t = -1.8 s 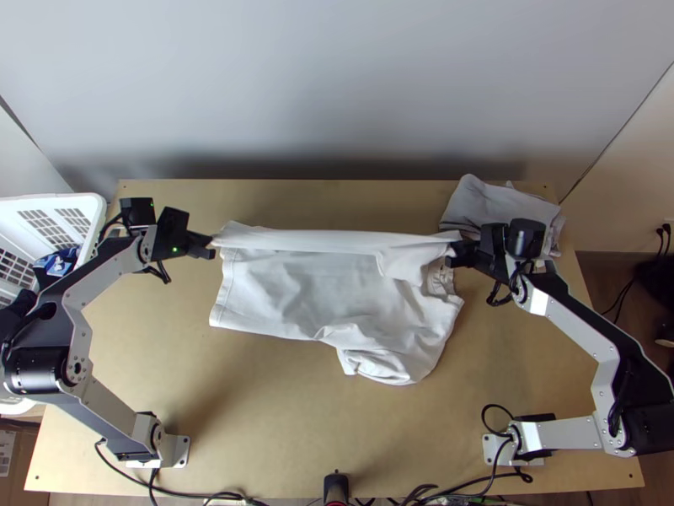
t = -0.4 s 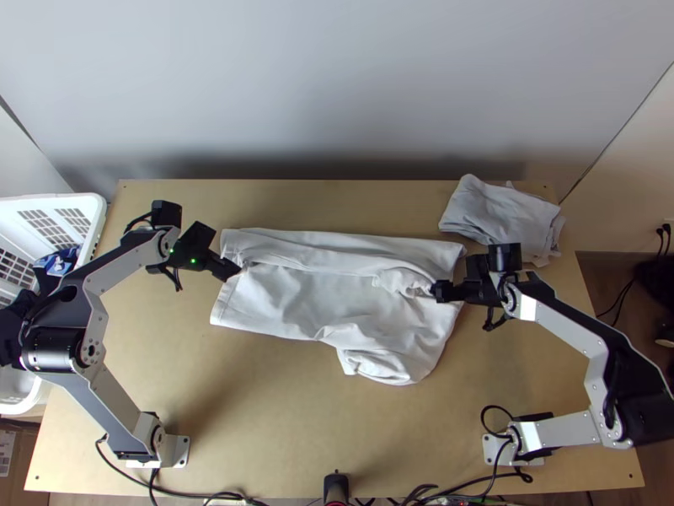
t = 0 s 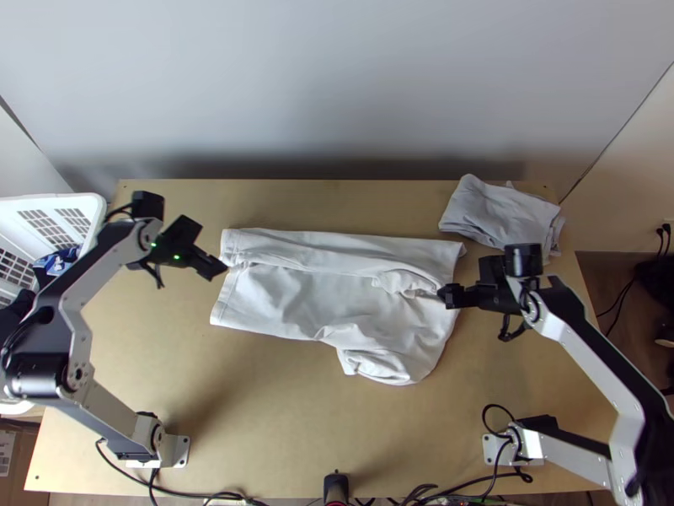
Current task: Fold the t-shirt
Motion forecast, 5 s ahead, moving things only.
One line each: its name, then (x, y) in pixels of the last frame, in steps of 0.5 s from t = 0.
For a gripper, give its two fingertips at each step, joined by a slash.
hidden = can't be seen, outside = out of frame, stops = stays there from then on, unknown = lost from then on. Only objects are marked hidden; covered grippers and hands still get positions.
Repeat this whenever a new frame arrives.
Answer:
robot's left gripper: (205, 257)/(227, 272) (217, 289)/(236, 311) (222, 312)/(237, 339) (215, 308)/(232, 333) (220, 319)/(230, 333) (223, 320)/(223, 320) (225, 321)/(225, 321) (225, 319)/(225, 319) (226, 314)/(226, 314) (227, 308)/(227, 308) (230, 291)/(230, 291)
robot's right gripper: (433, 292)/(464, 289) (430, 333)/(462, 325) (413, 391)/(435, 363) (410, 419)/(425, 384) (409, 430)/(422, 392) (400, 433)/(411, 394) (377, 392)/(391, 354) (382, 368)/(384, 363) (392, 393)/(392, 392) (400, 382)/(400, 381) (405, 339)/(405, 338)

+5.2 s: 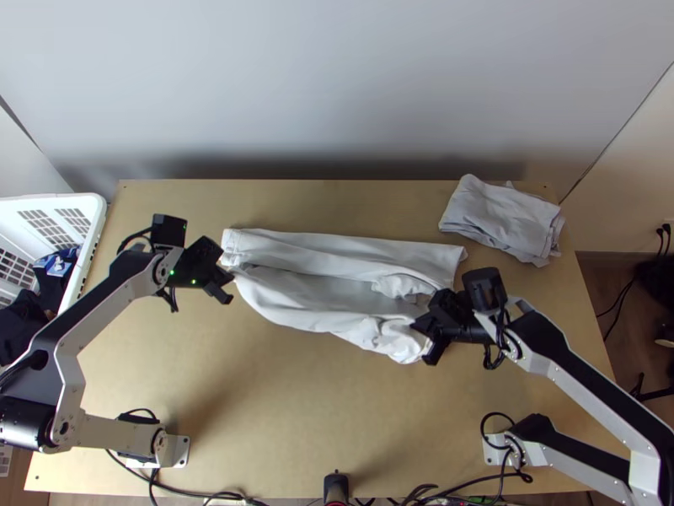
white t-shirt: (349, 288) (352, 282) (355, 276) stops
robot's left gripper: (232, 282)/(232, 282) (238, 259)/(238, 259) (247, 246)/(247, 246) (233, 249)/(233, 249) (210, 256)/(210, 256) (222, 257)/(222, 257) (239, 247)/(239, 247) (226, 237)/(226, 237) (213, 235)/(233, 248) (205, 233)/(232, 249) (223, 273)/(247, 282)
robot's right gripper: (407, 326)/(407, 325) (416, 283)/(416, 282) (417, 256)/(418, 255) (419, 250)/(420, 249) (417, 253)/(418, 252) (416, 257)/(416, 257) (419, 257)/(419, 257) (427, 257)/(427, 257) (418, 255)/(445, 242) (437, 225)/(472, 214) (395, 255)/(427, 241)

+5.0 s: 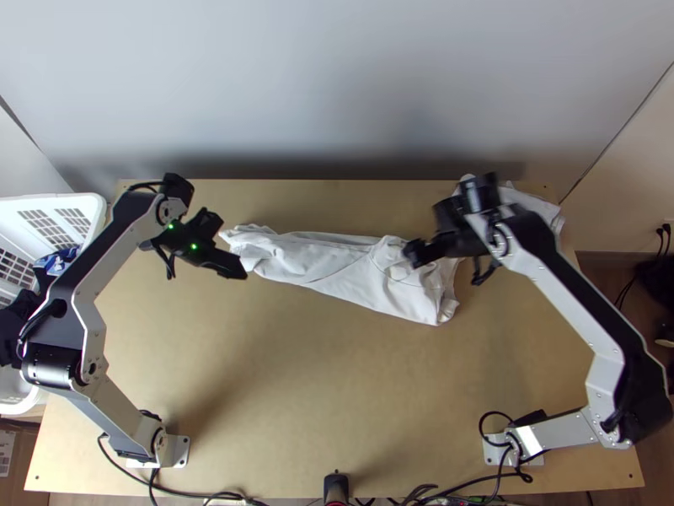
white t-shirt: (354, 272) (354, 272) (354, 272) (352, 273) (348, 276) (344, 279) (337, 286) (333, 291) (329, 295) stops
robot's left gripper: (223, 273)/(247, 282) (220, 275)/(245, 286) (223, 263)/(247, 274) (234, 264)/(235, 264) (225, 271)/(226, 272) (217, 300)/(217, 300) (216, 346)/(217, 348) (211, 331)/(225, 360) (191, 333)/(213, 347) (187, 340)/(209, 342) (191, 347)/(210, 345)
robot's right gripper: (395, 255)/(427, 241) (378, 270)/(409, 254) (384, 292)/(413, 276) (382, 302)/(411, 286) (385, 300)/(414, 284) (390, 297)/(420, 281) (382, 303)/(410, 285) (356, 320)/(381, 299) (313, 322)/(336, 307) (294, 328)/(316, 315) (283, 325)/(302, 309)

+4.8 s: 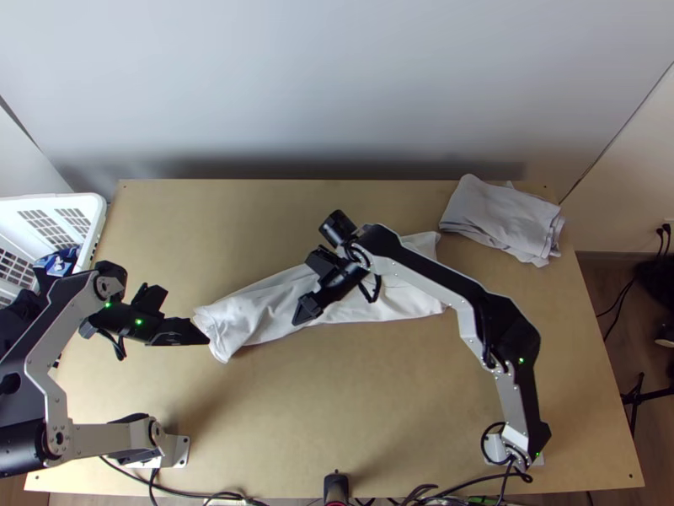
white t-shirt: (329, 295) (329, 295) (330, 293) (331, 292) (330, 291) (330, 292) (330, 292) (328, 290) (330, 286) (336, 281) (344, 279)
robot's left gripper: (190, 346)/(210, 345) (192, 346)/(211, 344) (203, 334)/(222, 334) (215, 318)/(234, 320) (212, 301)/(227, 306) (214, 295)/(214, 295) (215, 297)/(215, 297) (213, 280)/(213, 280) (227, 258)/(227, 258) (259, 242)/(259, 242) (285, 230)/(285, 230)
robot's right gripper: (287, 328)/(306, 313) (283, 321)/(300, 304) (286, 321)/(302, 304) (290, 322)/(307, 304) (291, 319)/(308, 301) (293, 313)/(310, 296) (296, 310)/(314, 295) (294, 310)/(314, 296) (300, 305)/(320, 292) (309, 280)/(331, 268) (343, 245)/(368, 232)

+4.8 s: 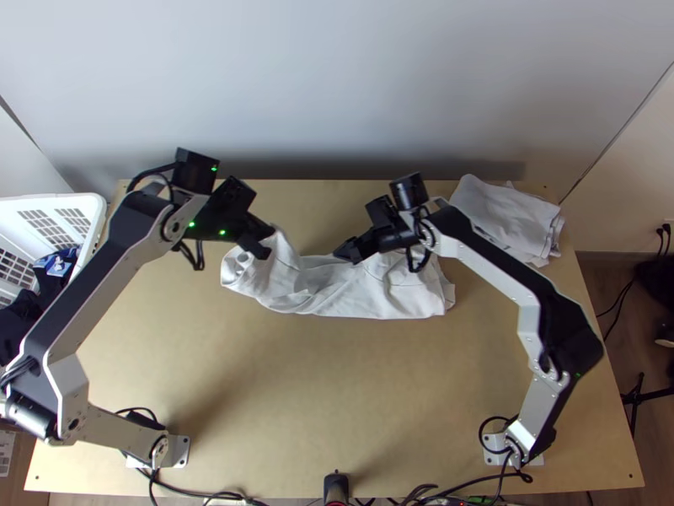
white t-shirt: (338, 279) (352, 278) (366, 276) (375, 276) (380, 279) (384, 280) (384, 280) (384, 280) (384, 280) (401, 268) (416, 265)
robot's left gripper: (274, 235)/(274, 235) (309, 217)/(309, 217) (355, 222)/(355, 222) (391, 239)/(391, 239) (421, 269)/(421, 269) (421, 268)/(435, 295) (422, 231)/(442, 257) (351, 226)/(374, 248) (295, 229)/(321, 252) (276, 226)/(303, 249) (275, 226)/(301, 250)
robot's right gripper: (328, 255)/(351, 242) (361, 240)/(387, 227) (396, 234)/(425, 224) (422, 240)/(452, 233) (441, 244)/(473, 236) (445, 251)/(477, 243) (442, 259)/(474, 250) (402, 277)/(430, 262) (353, 286)/(373, 280) (384, 269)/(403, 271) (401, 259)/(424, 259)

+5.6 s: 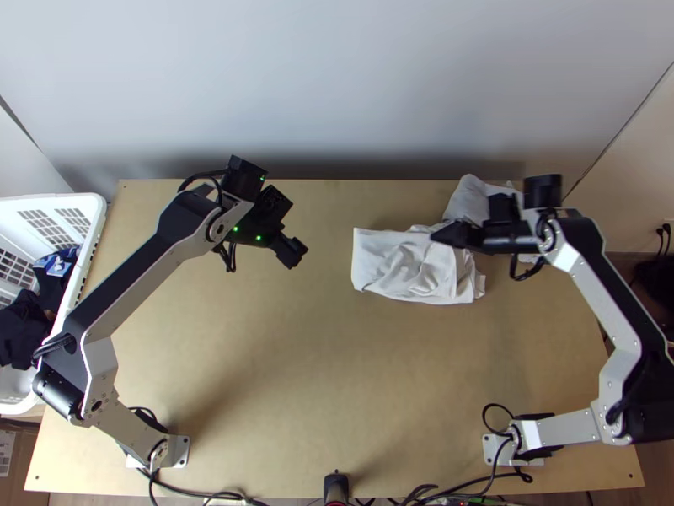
white t-shirt: (418, 265) (418, 265) (418, 265) (418, 265) (414, 264) (408, 263) (405, 257) (395, 244) (392, 214) (388, 184) (427, 147)
robot's right gripper: (425, 236)/(448, 241) (452, 240)/(470, 254) (468, 245)/(483, 261) (466, 252)/(480, 269) (446, 254)/(458, 270) (432, 259)/(441, 268) (440, 249)/(443, 250) (415, 232)/(418, 233) (398, 206)/(402, 205) (386, 184)/(390, 182) (440, 136)/(444, 136)

